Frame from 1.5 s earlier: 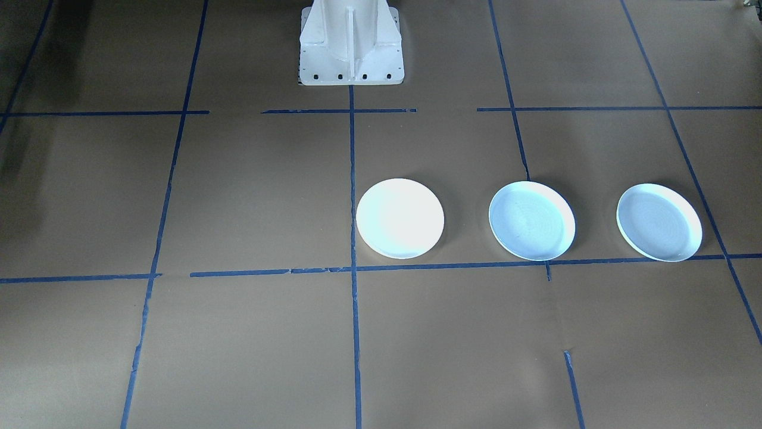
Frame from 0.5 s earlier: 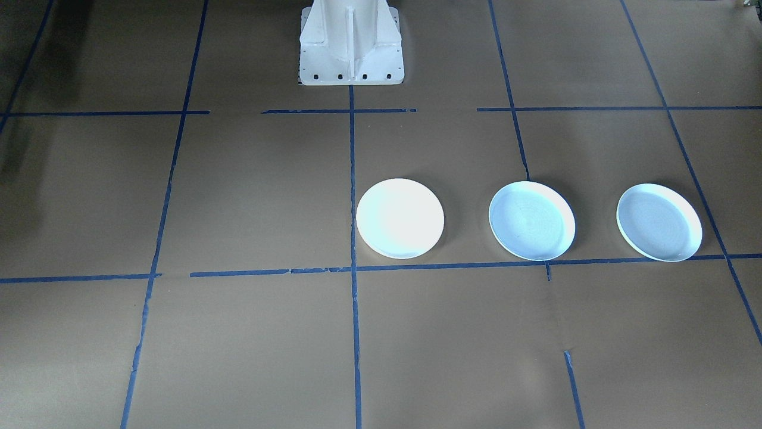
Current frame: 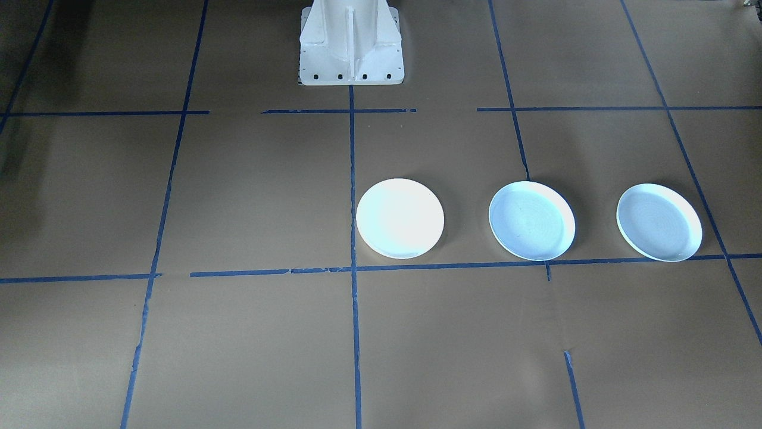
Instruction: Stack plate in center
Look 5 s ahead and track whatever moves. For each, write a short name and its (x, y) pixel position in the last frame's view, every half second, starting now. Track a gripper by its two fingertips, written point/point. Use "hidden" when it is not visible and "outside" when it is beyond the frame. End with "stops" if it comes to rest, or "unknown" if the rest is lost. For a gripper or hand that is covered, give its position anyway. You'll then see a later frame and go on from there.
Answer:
light blue plate: (660, 223) (660, 223) (660, 223) (657, 220) (647, 210) (637, 199) (606, 199) (573, 204) (550, 217) (543, 219) (535, 220)
robot gripper: outside outside outside (683, 213)/(686, 216) (677, 207)/(681, 210) (671, 201)/(675, 205) (641, 201)/(644, 205) (609, 206)/(612, 209) (586, 218)/(590, 221) (575, 220)/(579, 222) (564, 221)/(569, 224)

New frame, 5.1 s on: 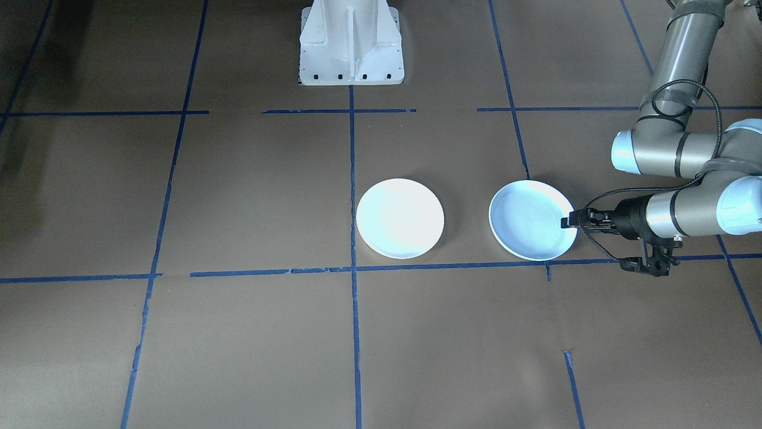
white plate: (400, 218) (400, 218) (400, 218) (400, 218) (405, 223) (414, 232) (446, 233) (494, 227) (536, 221) (545, 212) (541, 215)
robot gripper: (561, 222)/(566, 224) (509, 216)/(513, 219) (457, 210)/(461, 213) (427, 203)/(431, 207) (430, 205)/(434, 209) (449, 219)/(453, 221) (485, 222)/(488, 225) (532, 219)/(535, 222) (573, 215)/(577, 218) (582, 206)/(586, 210) (579, 206)/(583, 210)

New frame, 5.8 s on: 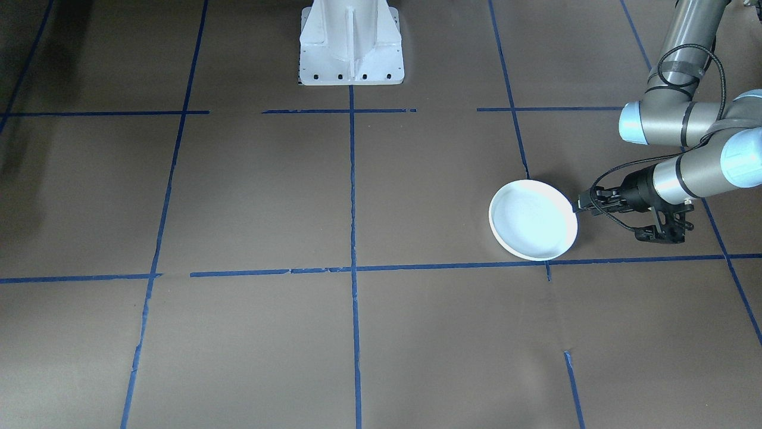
robot gripper: (575, 205)/(577, 210) (596, 210)/(598, 214) outside outside outside outside outside outside outside outside outside

